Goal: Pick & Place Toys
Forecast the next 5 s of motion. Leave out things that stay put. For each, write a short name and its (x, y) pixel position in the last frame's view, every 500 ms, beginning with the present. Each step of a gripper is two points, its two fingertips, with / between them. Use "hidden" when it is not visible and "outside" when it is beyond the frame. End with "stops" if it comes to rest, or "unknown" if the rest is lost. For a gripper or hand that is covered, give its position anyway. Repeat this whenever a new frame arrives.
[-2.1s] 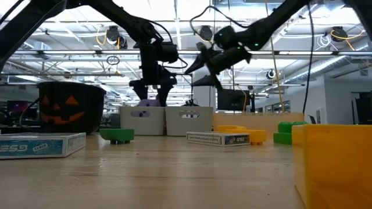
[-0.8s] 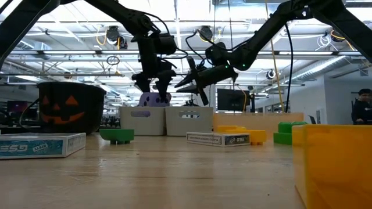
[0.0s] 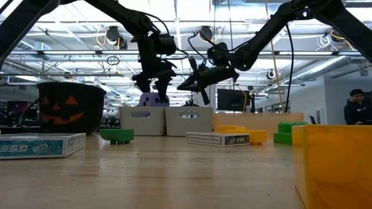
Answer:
purple plush die: (153, 107) (155, 104) (153, 104) (152, 103) (151, 103) (150, 102) (148, 104) (145, 109) (145, 113) stops
robot's left gripper: (150, 99)/(164, 99) (151, 96)/(165, 95) (151, 96)/(164, 96) (154, 96)/(166, 95) (149, 97)/(161, 97) (150, 97)/(162, 97) (148, 96)/(160, 97) (147, 100)/(160, 100) (149, 109)/(162, 109) stops
robot's right gripper: (178, 87)/(178, 87) (176, 92)/(176, 92) (167, 87)/(167, 87) (166, 87)/(166, 87) (165, 94)/(165, 94) (165, 93)/(165, 93) (173, 86)/(173, 86) (184, 80)/(184, 80) stops

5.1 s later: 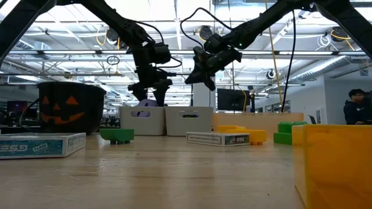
purple plush die: (146, 113) (147, 108) (149, 104) (151, 99) (151, 56) (149, 56) (153, 52) (149, 60) (149, 80) (149, 102) (142, 118)
robot's left gripper: (148, 108)/(163, 108) (153, 107)/(167, 105) (149, 106)/(163, 107) (148, 94)/(162, 92) (149, 55)/(160, 47) (148, 51)/(157, 48) (154, 48)/(161, 45) (153, 54)/(159, 53) (155, 63)/(162, 62) (156, 70)/(164, 69) (146, 76)/(157, 74)
robot's right gripper: (186, 82)/(186, 82) (186, 82)/(186, 82) (186, 82)/(186, 82) (185, 82)/(185, 82) (179, 56)/(179, 59) (175, 37)/(174, 57) (164, 35)/(166, 60) (157, 48)/(160, 72) (155, 59)/(160, 81) (160, 70)/(164, 84) (165, 68)/(167, 81)

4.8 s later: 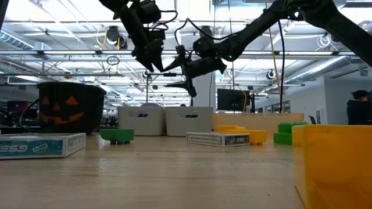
purple plush die: (149, 116) (142, 119) (142, 120) (142, 120) (142, 120) (142, 120) (144, 120) (148, 120) (150, 116) stops
grey plastic basket: (141, 121) (141, 121) (141, 121) (141, 121) (141, 121) (141, 121) (143, 121) (146, 121) (148, 116) (147, 119) (147, 121)
robot's left gripper: (153, 72)/(162, 71) (143, 79)/(152, 75) (146, 86)/(152, 83) (140, 103)/(147, 99) (134, 105)/(141, 103) (137, 108)/(142, 107) (137, 118)/(142, 118) (152, 115)/(158, 115) (152, 114)/(157, 114) (152, 98)/(158, 98) (151, 82)/(157, 81)
robot's right gripper: (162, 70)/(166, 83) (166, 57)/(167, 69) (179, 49)/(181, 60) (181, 55)/(185, 65) (197, 56)/(202, 64) (208, 63)/(214, 71) (207, 61)/(213, 69) stops

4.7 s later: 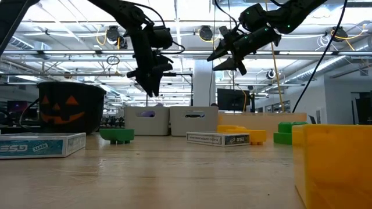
robot's left gripper: (152, 96)/(157, 96) (147, 76)/(153, 75) (149, 96)/(155, 95) (156, 105)/(162, 105) (162, 97)/(167, 96) (161, 41)/(166, 35) (156, 3)/outside (130, 14)/outside (116, 26)/(113, 16) (120, 34)/(120, 26) (124, 52)/(126, 45)
robot's right gripper: (207, 60)/(212, 68) (206, 59)/(211, 67) (206, 58)/(211, 67) (206, 59)/(211, 68) (206, 59)/(211, 68) (208, 49)/(211, 59) (209, 41)/(211, 52) (196, 26)/(198, 40) (201, 46)/(206, 55) (216, 73)/(220, 80) (223, 106)/(230, 110)

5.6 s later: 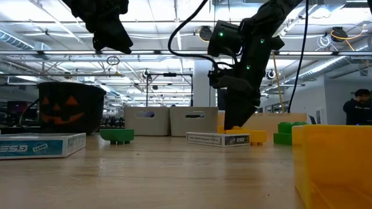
small yellow toy block: (229, 132) (229, 132) (223, 124) (208, 102) (191, 61) (180, 25) (179, 18) (179, 5) (183, 0) hidden hidden
robot's left gripper: (132, 53)/(133, 46) (132, 53)/(133, 46) (132, 53)/(133, 47) (132, 53)/(133, 47) (143, 47)/(145, 40) (157, 25)/(157, 18) (171, 13)/outside (172, 11)/outside (175, 2)/outside outside outside
robot's right gripper: (226, 131)/(234, 132) (225, 133)/(231, 133) (224, 132)/(228, 132) (209, 113)/(214, 116) (186, 52)/(191, 60) (178, 17)/(181, 29) (178, 12)/(180, 25) outside/(177, 6) outside outside outside

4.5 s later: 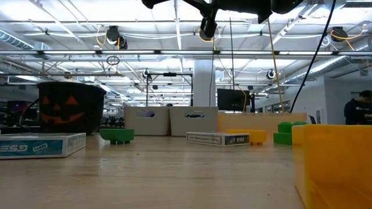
small yellow toy block: hidden hidden hidden hidden hidden hidden hidden hidden (169, 1) (175, 6) (181, 11)
robot's left gripper: outside outside outside outside outside outside outside outside outside (171, 3)/(171, 3) (179, 2)/(178, 1)

